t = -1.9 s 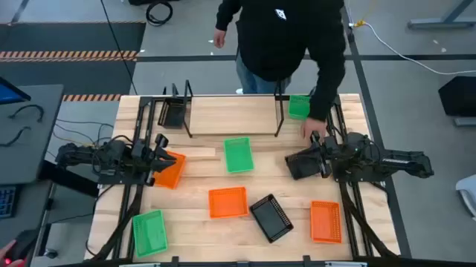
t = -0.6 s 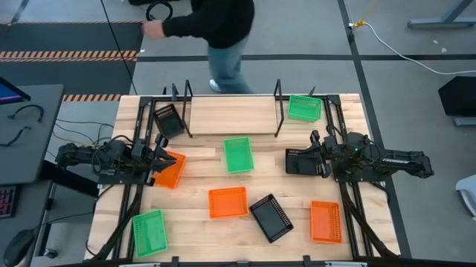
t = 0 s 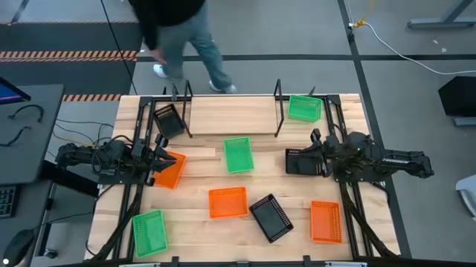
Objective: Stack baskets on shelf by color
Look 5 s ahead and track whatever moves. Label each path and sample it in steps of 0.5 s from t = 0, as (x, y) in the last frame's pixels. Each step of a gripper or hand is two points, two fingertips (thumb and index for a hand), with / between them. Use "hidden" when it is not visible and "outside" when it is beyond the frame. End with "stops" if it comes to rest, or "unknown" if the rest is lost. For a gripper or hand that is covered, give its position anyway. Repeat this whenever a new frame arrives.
black plastic basket: (303, 162) (303, 162) (303, 162) (303, 162) (303, 162) (303, 162) (303, 162) (304, 161) (304, 159) (289, 155) (267, 150)
hand on the left: (164, 58)/(164, 64) (101, 17)/(101, 22) outside outside outside outside outside outside outside outside outside
robot's left gripper: (177, 159)/(176, 162) (177, 159)/(176, 162) (177, 159)/(176, 162) (181, 146)/(180, 151) (182, 137)/(185, 150) (188, 124)/(194, 137) (194, 120)/(201, 132) (195, 129)/(201, 141) (195, 130)/(202, 142) (196, 130)/(201, 142) (200, 134)/(204, 147)
robot's right gripper: (298, 154)/(298, 152) (300, 152)/(299, 150) (301, 149)/(301, 147) (298, 135)/(298, 125) (292, 155)/(292, 142) (300, 177)/(300, 163) (296, 178)/(297, 165) (295, 176)/(297, 166) (297, 171)/(297, 171) (288, 168)/(288, 168) (265, 171)/(265, 171)

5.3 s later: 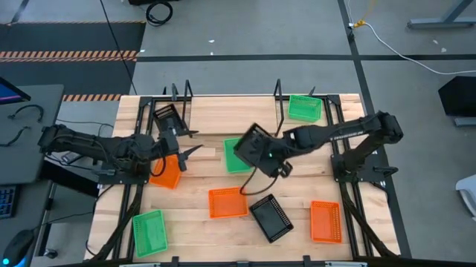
black plastic basket: (255, 147) (253, 133) (250, 120) (246, 115) stops
robot's left gripper: (199, 131)/(203, 144) (199, 132)/(203, 144) (199, 132)/(203, 145) (199, 133)/(203, 145) (199, 134)/(203, 146) (199, 134)/(203, 146) (198, 136)/(202, 148) (199, 136)/(202, 147) (199, 142)/(202, 154) stops
robot's right gripper: (259, 159)/(259, 159) (252, 128)/(252, 128) (252, 131)/(252, 131) (250, 129)/(248, 126) (246, 124)/(243, 119) (243, 145)/(243, 139) (245, 130)/(247, 125) (225, 121)/(228, 116) (228, 127)/(231, 122) (229, 116)/(232, 112) (229, 118)/(232, 114)

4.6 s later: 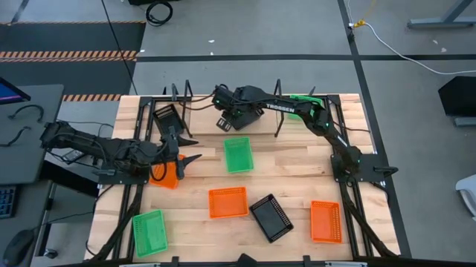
black plastic basket: (243, 115) (243, 115) (242, 115) (242, 114) (242, 114) (241, 113) (242, 111) (247, 110) (255, 109) (261, 107) (263, 108)
robot's right gripper: (228, 116)/(231, 112) (230, 119)/(233, 115) (232, 124)/(235, 120) (238, 117)/(240, 111) (227, 127)/(231, 117) (229, 130)/(233, 122) (234, 127)/(234, 126) (247, 127)/(247, 127) (255, 120)/(256, 120) (261, 123)/(261, 123) (262, 123)/(262, 123)

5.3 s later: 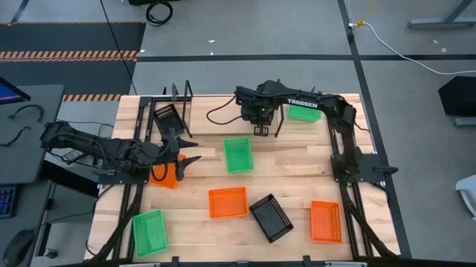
robot's right gripper: (260, 121)/(260, 121) (263, 126)/(263, 126) (264, 122)/(264, 122) (263, 127)/(263, 126) (262, 127)/(263, 125) (261, 129)/(261, 126) (267, 174)/(265, 168) (268, 196)/(265, 188) (265, 204)/(261, 196) (263, 202)/(260, 196) (265, 204)/(263, 199)

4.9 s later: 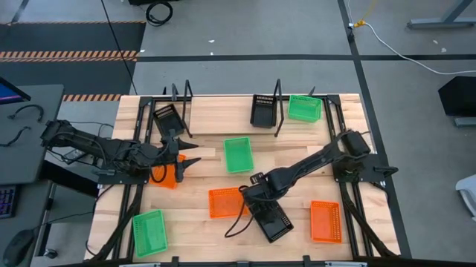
black plastic basket: (271, 218) (274, 202) (264, 177) (264, 177) (264, 177) (264, 178) (264, 178) (266, 167) (268, 149) (263, 115) (265, 104)
robot's right gripper: (264, 205)/(262, 199) (271, 184)/(271, 184) (268, 163)/(268, 163) (266, 155)/(266, 151) (267, 189)/(266, 180) (268, 198)/(267, 190) (267, 200)/(266, 193) (270, 193)/(270, 193) (269, 169)/(269, 169) (255, 133)/(255, 133) (261, 120)/(261, 120)

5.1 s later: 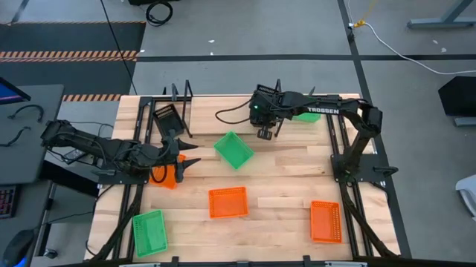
robot's right gripper: (261, 121)/(261, 121) (263, 122)/(264, 122) (262, 124)/(263, 121) (261, 130)/(261, 127) (261, 126)/(261, 124) (258, 126)/(258, 123) (254, 126)/(254, 124) (247, 129)/(247, 126) (246, 156)/(245, 151) (247, 168)/(244, 161) (243, 167)/(241, 160)

